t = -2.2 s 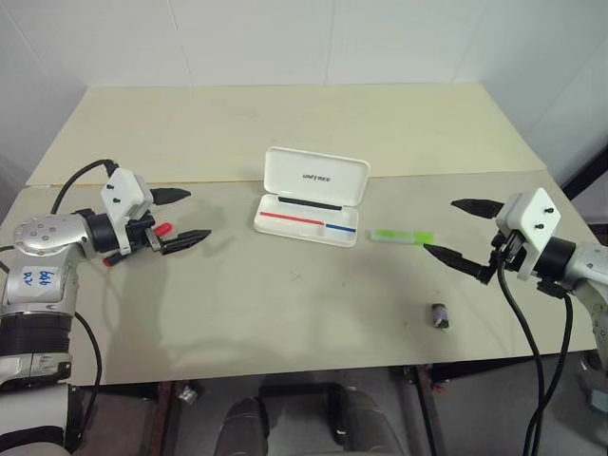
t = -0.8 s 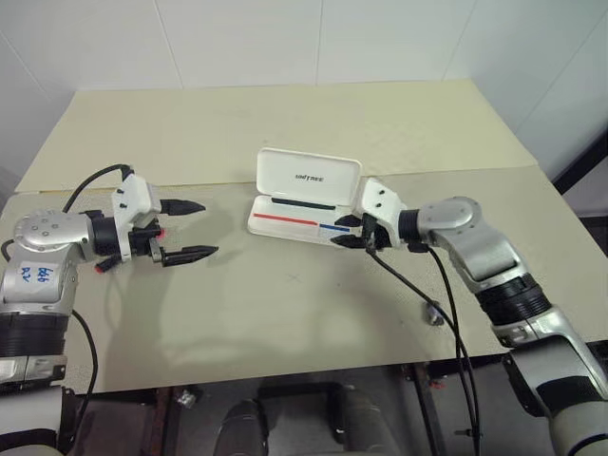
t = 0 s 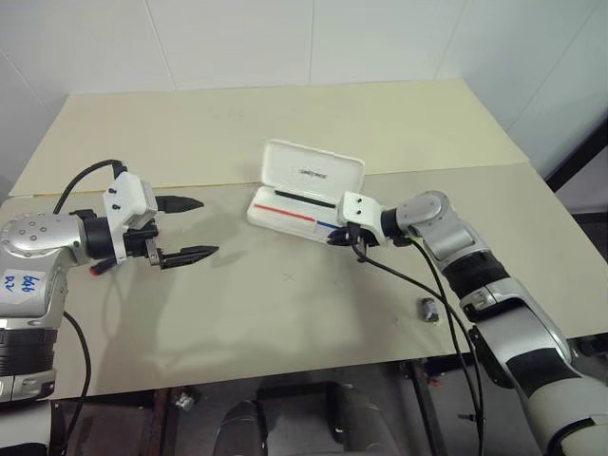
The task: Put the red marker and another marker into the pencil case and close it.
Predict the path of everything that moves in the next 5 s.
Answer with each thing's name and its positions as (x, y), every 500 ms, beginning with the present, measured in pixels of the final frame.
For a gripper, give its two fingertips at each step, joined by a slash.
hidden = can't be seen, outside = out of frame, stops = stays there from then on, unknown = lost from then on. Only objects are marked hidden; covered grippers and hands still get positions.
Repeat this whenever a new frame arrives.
white pencil case: (306, 192) (294, 202) (297, 229) (307, 258) (306, 254) (304, 251) (306, 249) (312, 250) (312, 250) (312, 249) (316, 247)
black marker with red cap: (125, 253) (120, 255) (119, 255) (119, 255) (118, 255) (117, 255) (119, 254) (123, 251) (123, 250) (145, 247) (214, 245)
left gripper: (204, 204)/(219, 248) (203, 201)/(219, 245) (207, 202)/(222, 245) (212, 205)/(226, 246) (201, 207)/(217, 248) (191, 209)/(208, 250) (157, 214)/(176, 251) (117, 222)/(138, 254) (120, 235)/(133, 255) (144, 244)/(148, 253) (212, 241)/(215, 253)
right gripper: (329, 235)/(327, 242) (326, 247)/(325, 254) (334, 277)/(333, 284) (347, 296)/(346, 306) (344, 269)/(345, 295) (340, 242)/(343, 284) (342, 216)/(345, 272) (352, 200)/(349, 263) (360, 198)/(351, 257) (371, 196)/(360, 252) (398, 206)/(384, 255)

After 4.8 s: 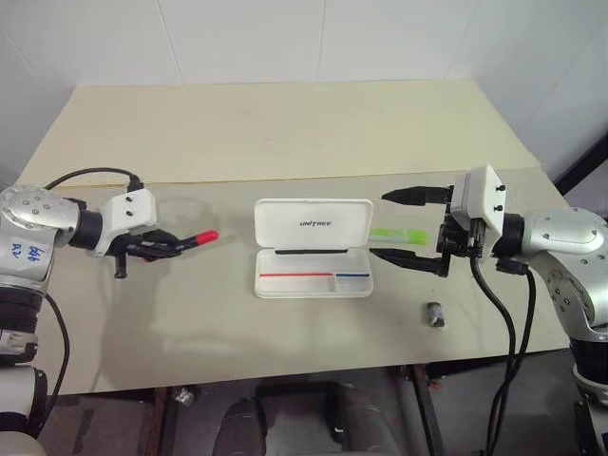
white pencil case: (313, 248) (317, 247) (316, 247) (315, 245) (313, 247) (312, 247) (306, 248) stops
black marker with red cap: (181, 246) (249, 246) (295, 248) (317, 252) (317, 255) (316, 255) (311, 255) stops
green highlighter: (398, 236) (400, 236) (397, 236) (396, 236) (396, 236) (393, 234) (389, 234) (392, 235) (413, 241) (409, 252) (332, 271)
small dark eraser with purple sleeve: (435, 314) (438, 315) (436, 313) (435, 313) (435, 313) (434, 312) (429, 310) (425, 308) stops
left gripper: (179, 241)/(181, 253) (247, 241)/(250, 253) (292, 243)/(294, 254) (319, 243)/(318, 261) (333, 237)/(330, 273) (272, 193)/(268, 241) (228, 184)/(231, 232) (229, 185)/(236, 234) (240, 191)/(245, 238) (250, 198)/(254, 243) (248, 215)/(249, 259)
right gripper: (381, 197)/(369, 250) (417, 217)/(399, 264) (444, 235)/(419, 280) (449, 238)/(422, 283) (436, 227)/(411, 272) (415, 217)/(409, 259) (387, 209)/(389, 244) (382, 228)/(386, 252) (406, 233)/(408, 253) (406, 243)/(407, 261) (328, 262)/(329, 281)

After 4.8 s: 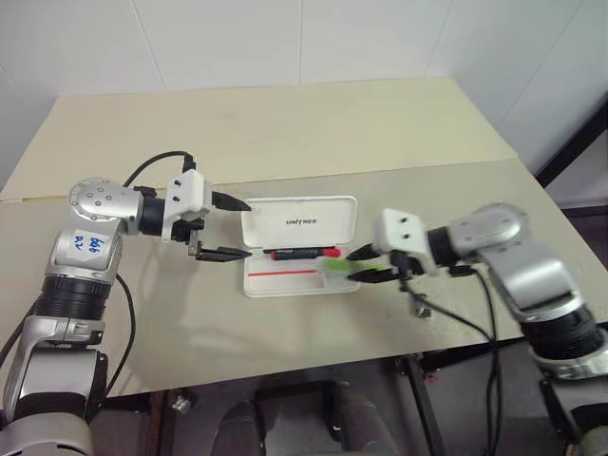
green highlighter: (350, 267) (305, 277) (292, 281) stops
left gripper: (252, 209)/(253, 254) (242, 223)/(244, 266) (239, 225)/(242, 268) (239, 222)/(244, 266) (264, 223)/(266, 268) (286, 229)/(284, 275) (288, 232)/(286, 276) (281, 228)/(280, 273) (274, 225)/(275, 270) stops
right gripper: (346, 258)/(347, 277) (302, 267)/(303, 286) (289, 261)/(289, 289) (285, 245)/(286, 284) (354, 242)/(349, 284) (435, 275)/(412, 304) (449, 291)/(421, 309) (432, 284)/(413, 298) (416, 276)/(406, 287) (400, 274)/(395, 284) (415, 285)/(407, 293)

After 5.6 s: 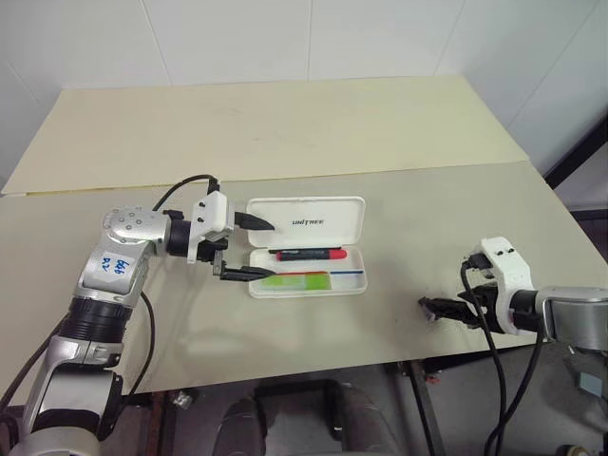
small dark eraser with purple sleeve: (428, 309) (423, 307) (423, 306) (389, 270) (342, 279) (346, 282) (347, 282) (347, 282) (347, 282) (347, 282) hidden
left gripper: (275, 229)/(275, 274) (272, 225)/(273, 270) (269, 228)/(270, 273) (266, 225)/(268, 271) (257, 228)/(259, 273) (253, 227)/(257, 272) (246, 222)/(251, 267) (214, 226)/(218, 249) (220, 215)/(220, 221) (240, 196)/(239, 200) (267, 225)/(266, 230)
right gripper: (433, 299)/(423, 303) (431, 307)/(422, 313) (431, 310)/(424, 315) (397, 269)/(394, 277) (351, 276)/(351, 287) (352, 261)/(353, 293) (368, 241)/(369, 284) (403, 223)/(404, 278) (410, 192)/(403, 245) (401, 186)/(388, 232) (397, 190)/(382, 235)

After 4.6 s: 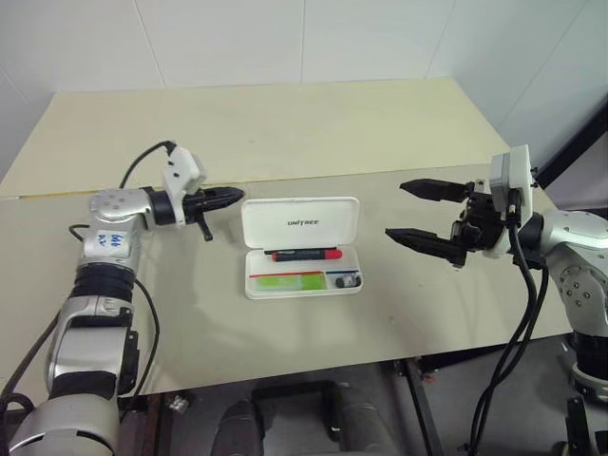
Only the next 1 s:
white pencil case: (301, 249) (305, 259) (308, 271)
left gripper: (244, 192)/(243, 196) (271, 234)/(270, 239) (293, 280)/(292, 284)

